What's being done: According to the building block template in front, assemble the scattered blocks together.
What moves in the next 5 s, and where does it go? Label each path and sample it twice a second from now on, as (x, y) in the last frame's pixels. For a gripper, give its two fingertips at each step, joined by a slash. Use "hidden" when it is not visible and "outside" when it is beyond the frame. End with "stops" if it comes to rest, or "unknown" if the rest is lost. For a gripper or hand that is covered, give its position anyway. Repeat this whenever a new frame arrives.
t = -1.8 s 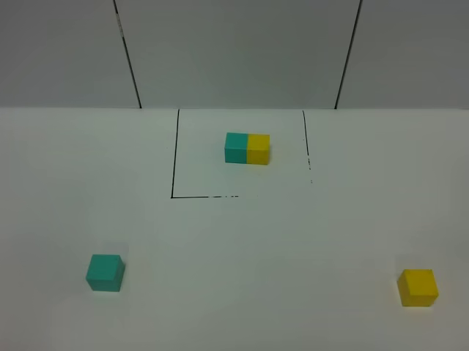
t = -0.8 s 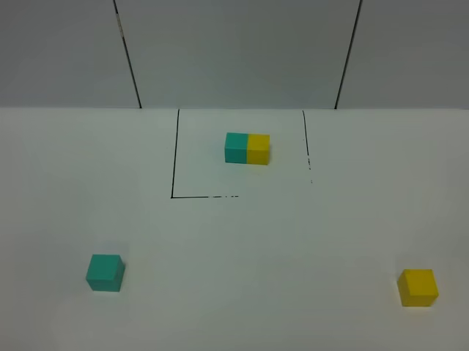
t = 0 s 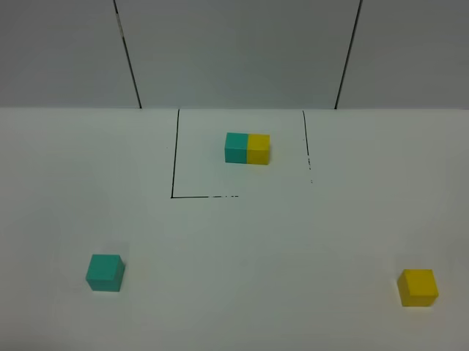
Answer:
teal cube: (106, 273) (106, 273) (106, 273) (106, 273) (106, 273) hidden hidden hidden (279, 239) (279, 244) (279, 248)
left gripper: outside (0, 278)/(48, 274) (41, 270)/(104, 273) (59, 273)/(119, 277) (77, 283)/(130, 287) (115, 251)/(148, 259) (161, 225)/(177, 239) (227, 233)/(234, 255) (278, 241)/(277, 269) (279, 245)/(279, 274) (279, 247)/(280, 278)

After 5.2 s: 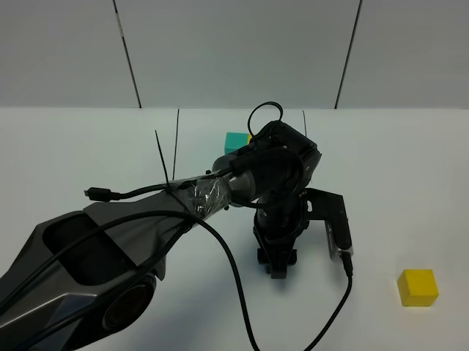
left gripper: (278, 245)/(278, 277) (282, 196)/(288, 220) (70, 113)/(116, 143) outside outside outside outside outside outside outside outside

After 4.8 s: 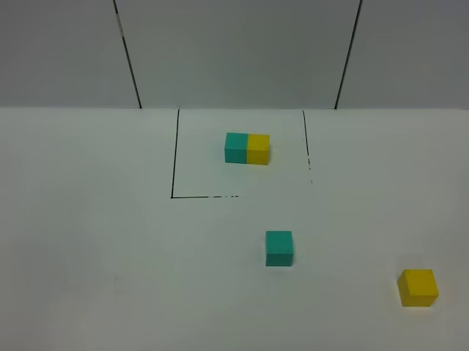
yellow cube: (418, 287) (418, 287) (418, 287) (418, 287) (418, 287) (418, 287) (418, 287) (418, 287) (417, 285) (416, 281) (415, 278)
right gripper: outside outside outside outside outside (376, 290)/(452, 287) (380, 287)/(455, 287) (386, 289)/(458, 291) (389, 291)/(455, 291) (394, 288)/(450, 285) (399, 285)/(444, 279)

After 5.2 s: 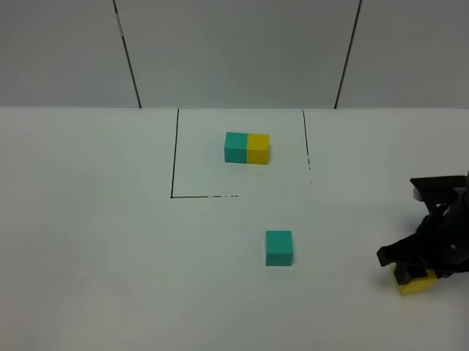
yellow cube: (415, 276) (373, 247) (332, 219) (325, 229) (319, 240) (314, 247) (312, 248) (311, 249) (309, 248) (306, 248) (305, 248)
right gripper: (401, 283)/(441, 276) (370, 264)/(389, 247) (340, 244)/(337, 217) (335, 256)/(332, 228) (330, 267)/(327, 239) (326, 274)/(323, 246) (324, 275)/(321, 247) (325, 276)/(322, 247) (322, 276)/(319, 247) (320, 276)/(317, 247) (318, 276)/(316, 247)

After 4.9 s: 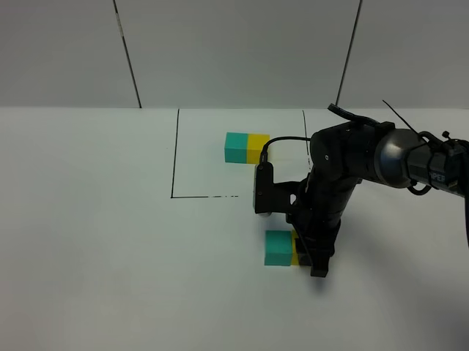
right gripper: (318, 276)/(316, 247) (317, 276)/(315, 247) (300, 273)/(311, 235) (344, 187)/(368, 190) outside outside outside outside outside outside outside

